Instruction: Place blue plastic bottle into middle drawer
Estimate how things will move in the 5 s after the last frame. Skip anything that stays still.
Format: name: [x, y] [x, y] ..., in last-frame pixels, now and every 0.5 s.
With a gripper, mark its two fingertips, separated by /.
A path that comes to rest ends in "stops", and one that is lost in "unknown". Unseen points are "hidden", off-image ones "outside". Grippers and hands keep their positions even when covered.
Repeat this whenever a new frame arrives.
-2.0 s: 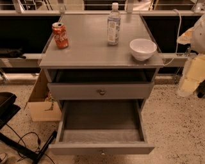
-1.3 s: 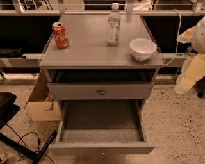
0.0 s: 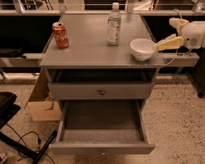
clear plastic bottle with white cap: [114, 25] [114, 25] [114, 25] [114, 25] [114, 25] [114, 25] [113, 24] [112, 25] [111, 25] [112, 23] [118, 18]
robot gripper with yellow fingers: [154, 48]/[170, 21] [152, 46]/[169, 21] [142, 40]/[159, 21] [127, 37]/[145, 21] [116, 36]/[136, 20] [108, 34]/[127, 19] [103, 29]/[115, 18] [104, 27]/[110, 19] [104, 27]/[108, 20] [105, 25]/[110, 18] [110, 20]/[115, 11]

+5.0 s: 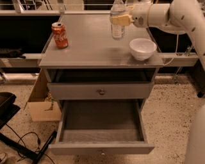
clear plastic bottle with white cap: [118, 18] [130, 23] [145, 37] [144, 66] [140, 85] [138, 89] [136, 94] [127, 111] [121, 119] [115, 122] [111, 122]
robot gripper with yellow fingers: [110, 20]/[115, 11] [121, 27]/[129, 14] [135, 44]/[144, 26] [134, 71]/[142, 56] [131, 89]/[136, 76] [130, 94]/[134, 81] [129, 98]/[132, 85] [121, 116]/[123, 103] [116, 125]/[118, 112] [112, 128]/[113, 116] [109, 128]/[109, 115]

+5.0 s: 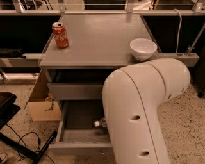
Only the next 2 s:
clear plastic bottle with white cap: [111, 122] [111, 121] [105, 101] stops
robot gripper with yellow fingers: [109, 128]/[109, 115] [109, 130]/[109, 112] [110, 133]/[109, 108] [111, 132]/[110, 106] [115, 128]/[114, 102]

